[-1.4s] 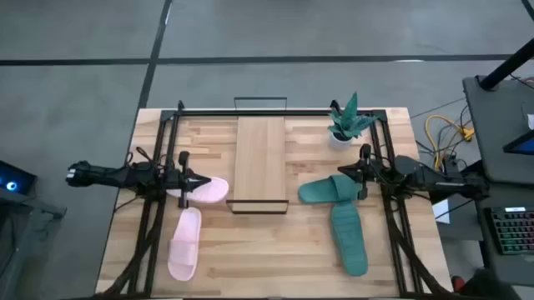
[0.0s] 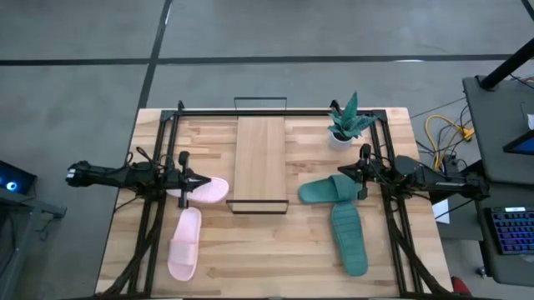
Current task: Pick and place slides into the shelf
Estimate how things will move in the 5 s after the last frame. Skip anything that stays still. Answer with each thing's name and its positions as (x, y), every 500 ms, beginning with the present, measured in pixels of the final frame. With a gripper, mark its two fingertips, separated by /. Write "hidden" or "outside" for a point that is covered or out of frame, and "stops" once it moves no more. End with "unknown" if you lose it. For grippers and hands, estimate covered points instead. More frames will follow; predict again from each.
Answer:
robot's left gripper: (210, 180)/(210, 180) (210, 180)/(210, 180) (210, 180)/(210, 180) (210, 180)/(210, 180) (210, 180)/(210, 180) (210, 180)/(210, 180) (210, 180)/(210, 180) (207, 175)/(207, 175) (202, 163)/(203, 170) (207, 162)/(209, 174) (208, 162)/(210, 175)
robot's right gripper: (337, 169)/(337, 169) (337, 169)/(337, 169) (337, 169)/(337, 169) (337, 169)/(337, 169) (337, 169)/(337, 169) (337, 169)/(337, 169) (338, 167)/(338, 167) (341, 162)/(341, 162) (343, 144)/(348, 135) (328, 144)/(333, 134) (325, 156)/(333, 149)

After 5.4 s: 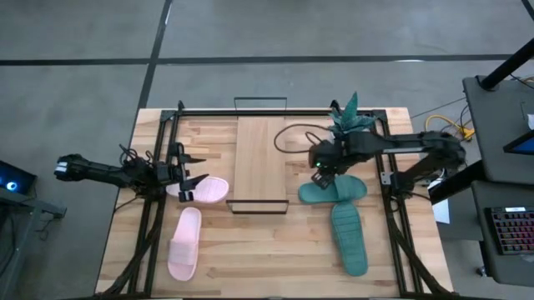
green slide sandal: (332, 189) (332, 189) (332, 189) (332, 189) (332, 189) (332, 186) (326, 170) (303, 167) (286, 167) (274, 165) (268, 170)
robot's right gripper: (326, 174)/(334, 166) (331, 181)/(339, 174) (331, 186)/(338, 179) (338, 186)/(344, 179) (342, 182)/(342, 182) (341, 175)/(341, 174) (336, 153)/(336, 152) (302, 151)/(302, 151) (280, 153)/(280, 153) (267, 158)/(267, 158) (260, 165)/(260, 164)

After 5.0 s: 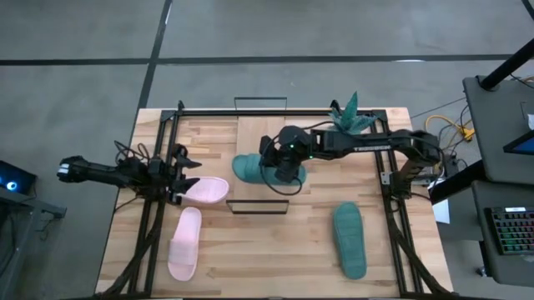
green slide sandal: (268, 170) (266, 183) (264, 183) (263, 186) (261, 189) (259, 190) stops
robot's left gripper: (203, 166)/(202, 179) (203, 162)/(203, 175) (203, 162)/(203, 174) (204, 161)/(204, 173) (204, 160)/(205, 172) (204, 160)/(205, 172) (204, 160)/(205, 172) (204, 159)/(206, 171) (205, 155)/(207, 166) stops
robot's right gripper: (260, 165)/(260, 164) (259, 177)/(259, 177) (258, 180)/(258, 180) (254, 181)/(254, 180) (255, 184)/(253, 183) (257, 185)/(253, 182) (258, 186)/(252, 181) (259, 172)/(254, 167) (273, 165)/(271, 159) (288, 177)/(287, 172) (302, 193)/(303, 189)

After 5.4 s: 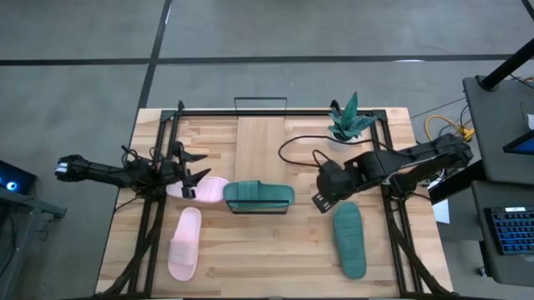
robot's right gripper: (326, 196)/(329, 194) (336, 206)/(338, 205) (328, 208)/(332, 205) (326, 214)/(333, 209) (326, 211)/(332, 207) (323, 214)/(326, 210) (301, 246)/(302, 241) (300, 259)/(306, 246) (329, 264)/(338, 257) (337, 254)/(347, 250) (339, 249)/(348, 245)

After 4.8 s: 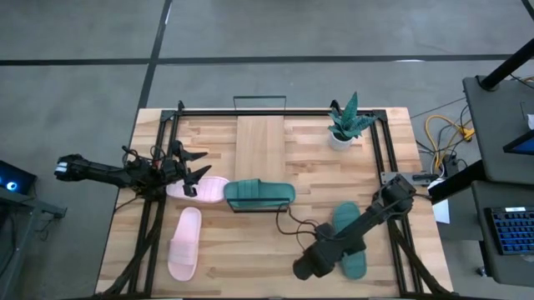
green slide sandal: (350, 240) (354, 239) (357, 239) (356, 240) (349, 238) (331, 217) (303, 189) (287, 185) (285, 185) (285, 186) (280, 174)
robot's left gripper: (208, 155)/(212, 166) (208, 155)/(212, 166) (208, 155)/(212, 166) (208, 155)/(212, 166) (208, 155)/(211, 166) (208, 171)/(208, 184) (210, 175)/(211, 188) (241, 171)/(240, 184) (240, 160)/(239, 175) (255, 154)/(254, 169) (257, 153)/(257, 155)
robot's right gripper: (337, 251)/(346, 247) (344, 248)/(353, 245) (349, 252)/(357, 248) (352, 251)/(355, 249) (347, 248)/(350, 246) (334, 222)/(336, 220) (312, 196)/(314, 193) (301, 197)/(301, 193) (302, 193)/(301, 190) stops

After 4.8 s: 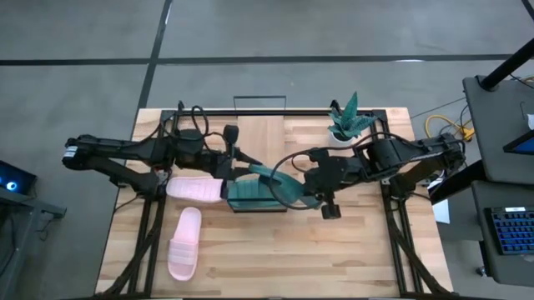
green slide sandal: (285, 186) (272, 157) (262, 135) (264, 141) (268, 150) (271, 147) (275, 144) (278, 142) (283, 143) (289, 145) (295, 147)
robot's left gripper: (260, 162)/(260, 165) (239, 135)/(239, 137) (232, 124)/(232, 126) (233, 130)/(234, 132) (238, 136)/(238, 137) (239, 133)/(240, 135) (239, 127)/(240, 137) (242, 124)/(243, 133) (231, 110)/(233, 118) (238, 132)/(238, 140) (251, 136)/(250, 143)
robot's right gripper: (302, 194)/(301, 191) (296, 173)/(296, 157) (278, 167)/(275, 156) (277, 155)/(272, 149) (267, 154)/(263, 149) (263, 157)/(261, 152) (270, 151)/(270, 151) (280, 140)/(280, 140) (285, 148)/(285, 148) (287, 142)/(287, 142) (285, 135)/(285, 135)

